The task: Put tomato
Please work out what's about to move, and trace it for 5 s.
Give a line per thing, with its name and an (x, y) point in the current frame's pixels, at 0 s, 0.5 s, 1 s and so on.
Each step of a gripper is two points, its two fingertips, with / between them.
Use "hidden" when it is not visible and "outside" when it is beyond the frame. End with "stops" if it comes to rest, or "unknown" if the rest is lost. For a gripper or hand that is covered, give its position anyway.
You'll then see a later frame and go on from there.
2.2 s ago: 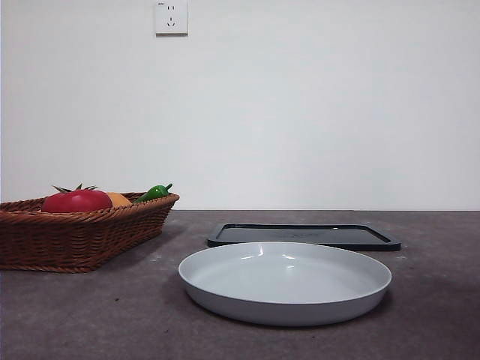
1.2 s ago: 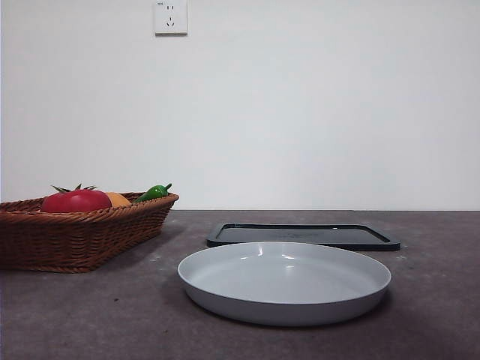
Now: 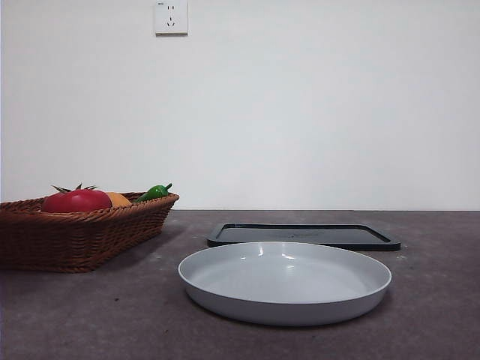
red tomato: (77, 214) (77, 214) (77, 214) (77, 214) (77, 214) (78, 215) (79, 216) (81, 217) (81, 217) (83, 192) (121, 139)
left gripper: outside outside outside (17, 99)/(66, 77) (49, 154)/(96, 140) (60, 183)/(106, 178) (64, 195)/(111, 197) (67, 198)/(114, 201) (71, 197)/(111, 202) (71, 172)/(112, 176) (105, 119)/(147, 118)

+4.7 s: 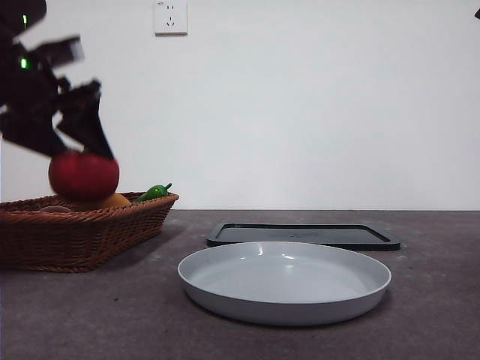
red tomato: (84, 176) (144, 118) (225, 176) (275, 226) (276, 248) stops
left gripper: (71, 155)/(113, 159) (127, 99)/(169, 94) (209, 151)/(253, 149) (260, 196)/(307, 198) (264, 211)/(316, 203) (205, 118)/(251, 89) (74, 65)/(123, 19) (35, 52)/(83, 4) (29, 48)/(74, 0) stops
right gripper: outside outside outside outside outside outside (424, 0)/(467, 17) (385, 12)/(430, 55) (312, 78)/(365, 124) (252, 178)/(313, 195) (233, 249)/(307, 242)

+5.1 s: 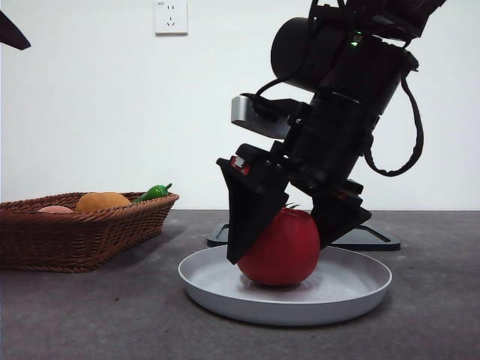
red tomato: (277, 247) (268, 212) (292, 142) (296, 204) (294, 214) stops
left gripper: (31, 47)/(76, 0) (31, 47)/(76, 0) (31, 47)/(76, 0) (31, 47)/(76, 0) (31, 47)/(76, 0) (31, 47)/(76, 0) (31, 47)/(76, 0) (31, 47)/(77, 0) (31, 47)/(77, 0) (47, 12)/(52, 4) (47, 11)/(52, 4)
right gripper: (231, 262)/(309, 250) (235, 226)/(302, 209) (268, 151)/(315, 148) (276, 211)/(318, 208) (274, 220)/(316, 218) (272, 205)/(320, 205) (296, 92)/(351, 106) (334, 21)/(390, 51) (401, 0)/(447, 40) (412, 24)/(420, 33) (403, 17)/(412, 26)

